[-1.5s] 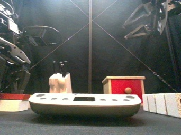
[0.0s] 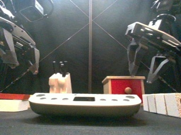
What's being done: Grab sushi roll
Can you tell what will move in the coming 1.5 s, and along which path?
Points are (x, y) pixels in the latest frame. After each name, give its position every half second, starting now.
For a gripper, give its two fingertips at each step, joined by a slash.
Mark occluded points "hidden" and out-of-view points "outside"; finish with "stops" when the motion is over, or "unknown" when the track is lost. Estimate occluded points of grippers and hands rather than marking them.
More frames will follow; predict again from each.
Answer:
left gripper: (14, 68)/(35, 74) (13, 69)/(35, 75) (12, 70)/(35, 75) (12, 72)/(34, 76)
right gripper: (132, 76)/(148, 83) (140, 88)/(159, 92) (146, 100)/(168, 100) (152, 111)/(175, 107)

